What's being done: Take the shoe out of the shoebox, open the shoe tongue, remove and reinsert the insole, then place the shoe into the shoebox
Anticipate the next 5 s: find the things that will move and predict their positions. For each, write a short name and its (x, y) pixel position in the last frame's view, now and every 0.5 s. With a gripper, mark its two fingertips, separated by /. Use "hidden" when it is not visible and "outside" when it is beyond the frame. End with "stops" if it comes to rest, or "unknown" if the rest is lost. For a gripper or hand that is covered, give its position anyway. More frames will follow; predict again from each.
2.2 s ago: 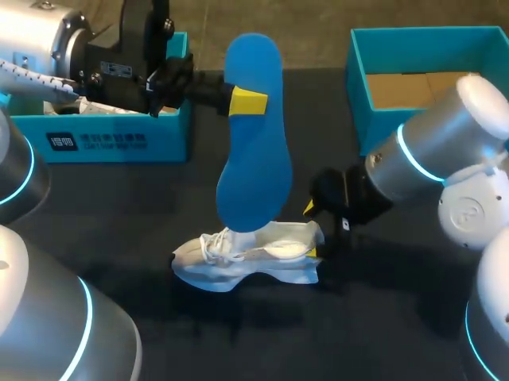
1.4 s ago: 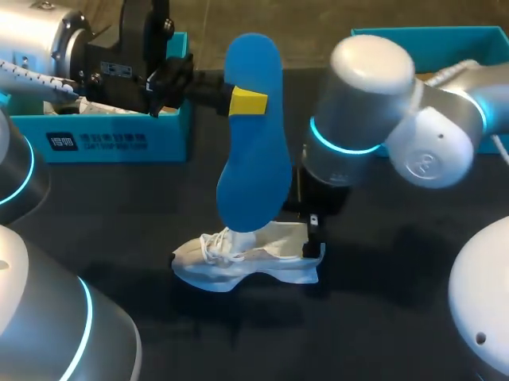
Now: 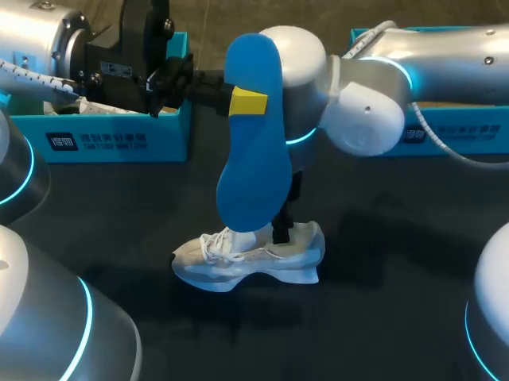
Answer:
white sneaker: (248, 257) (248, 257) (248, 257) (248, 255) (247, 252) (245, 249) (250, 246) (264, 241) (277, 236) (288, 237) (297, 244)
robot's right gripper: (280, 242)/(274, 205) (278, 250)/(273, 214) (280, 243)/(278, 225) (277, 233)/(276, 231) (277, 225)/(278, 223) (277, 226)/(277, 225) (280, 224)/(281, 222) (289, 220)/(290, 219) (297, 220)/(298, 219) (315, 237)/(317, 237) (320, 257)/(322, 258)

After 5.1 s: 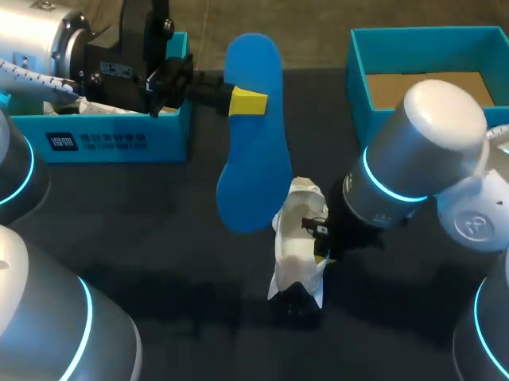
white sneaker: (298, 246) (290, 250) (281, 252) stops
black and blue insole: (254, 137) (254, 137) (254, 137) (254, 137) (254, 137) (254, 137) (254, 137) (254, 137) (249, 126) (239, 110) (239, 102)
robot's left gripper: (266, 101)/(266, 103) (266, 101)/(266, 103) (266, 101)/(266, 103) (266, 101)/(266, 103) (266, 101)/(266, 103) (266, 101)/(266, 103) (266, 101)/(266, 103) (266, 101)/(266, 103) (266, 101)/(266, 103) (252, 87)/(251, 89) (252, 89)/(252, 93)
robot's right gripper: (318, 261)/(319, 261) (308, 267)/(310, 267) (298, 271)/(300, 271) (292, 273)/(304, 274) (279, 248)/(317, 257) (309, 215)/(338, 233) (325, 208)/(350, 232) (338, 174)/(349, 207) (344, 171)/(350, 206) stops

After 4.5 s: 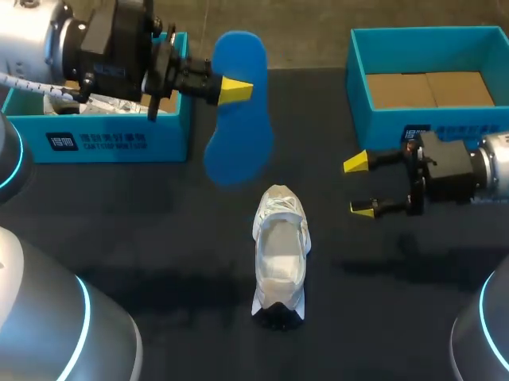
black and blue insole: (239, 110) (239, 102) (241, 123) (247, 141) (246, 148) (244, 156) (247, 169) (252, 183) (260, 188) (265, 194) (270, 195)
robot's left gripper: (252, 87)/(251, 89) (252, 89)/(252, 93) (256, 112)/(255, 116) (260, 137)/(260, 141) (262, 149)/(261, 152) (254, 170)/(253, 172) (257, 183)/(256, 185) (261, 205)/(261, 206) (272, 213)/(272, 213) (276, 217)/(276, 217) (277, 215)/(277, 216)
robot's right gripper: (345, 171)/(351, 206) (345, 171)/(351, 206) (345, 171)/(351, 206) (345, 171)/(351, 206) (345, 171)/(351, 206) (345, 171)/(351, 206) (345, 171)/(351, 206) (345, 171)/(350, 206) (332, 169)/(337, 205) (325, 168)/(329, 202) (301, 165)/(305, 196)

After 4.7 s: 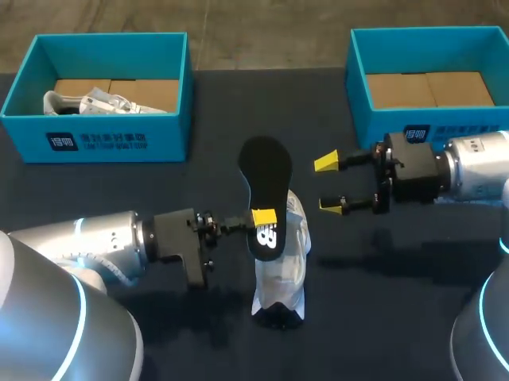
black and blue insole: (266, 196) (272, 194) (277, 192) (281, 186) (281, 181) (280, 185) (283, 186) (287, 187) stops
robot's left gripper: (275, 217)/(275, 217) (282, 214)/(281, 215) (287, 210)/(286, 211) (291, 212)/(291, 213) (290, 209)/(290, 210) (289, 206)/(288, 207) (290, 207)/(289, 210) (272, 195)/(264, 213) (248, 184)/(230, 206) (236, 157)/(215, 186) (239, 113)/(207, 144)
robot's right gripper: (314, 169)/(319, 202) (296, 168)/(299, 194) (293, 177)/(295, 191) (284, 178)/(286, 189) (283, 175)/(284, 185) (284, 177)/(284, 182) (286, 179)/(286, 181) (294, 184)/(294, 185) (296, 188)/(296, 189) stops

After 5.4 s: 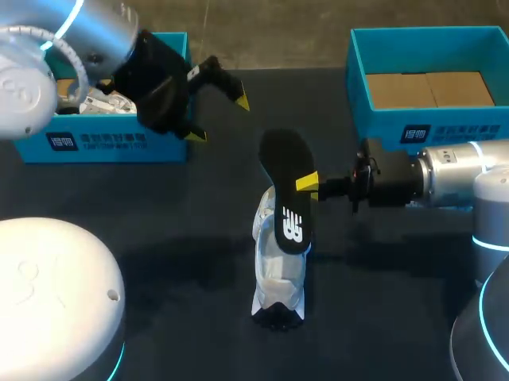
black and blue insole: (289, 190) (289, 190) (289, 190) (289, 190) (289, 190) (289, 190) (289, 190) (289, 190) (289, 189) (289, 194) (285, 205)
robot's left gripper: (245, 104)/(206, 133) (255, 95)/(212, 118) (286, 100)/(239, 116) (306, 101)/(256, 110) (312, 95)/(262, 100) (294, 86)/(245, 103) (266, 86)/(226, 117) (251, 104)/(222, 142) (234, 130)/(217, 169) (234, 141)/(231, 180) (238, 145)/(242, 184)
robot's right gripper: (296, 188)/(296, 189) (296, 188)/(296, 189) (296, 188)/(296, 189) (296, 188)/(296, 189) (296, 188)/(296, 189) (296, 188)/(296, 189) (296, 188)/(296, 189) (296, 188)/(296, 189) (296, 188)/(296, 189) (296, 188)/(296, 189) (293, 204)/(293, 205)

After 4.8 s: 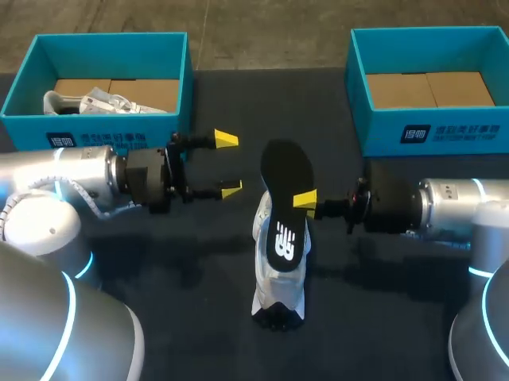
black and blue insole: (287, 204) (281, 207) (277, 208) (276, 206) (274, 204) (275, 205) (273, 209) (264, 217) (264, 235) (265, 255) (267, 275)
robot's left gripper: (238, 144)/(241, 183) (242, 149)/(245, 188) (260, 159)/(261, 186) (265, 165)/(265, 185) (270, 170)/(269, 184) (274, 178)/(273, 181) (278, 181)/(278, 184) (269, 189)/(268, 192) (265, 200)/(265, 203) (270, 223)/(270, 226) (276, 249)/(276, 252)
robot's right gripper: (293, 203)/(293, 204) (292, 205)/(292, 206) (282, 210)/(282, 211) (280, 206)/(280, 207) (278, 204)/(278, 205) (278, 204)/(278, 205) (285, 198)/(284, 213) (330, 183)/(326, 209) (359, 188)/(354, 211) (355, 201)/(355, 217) (373, 213)/(377, 213)

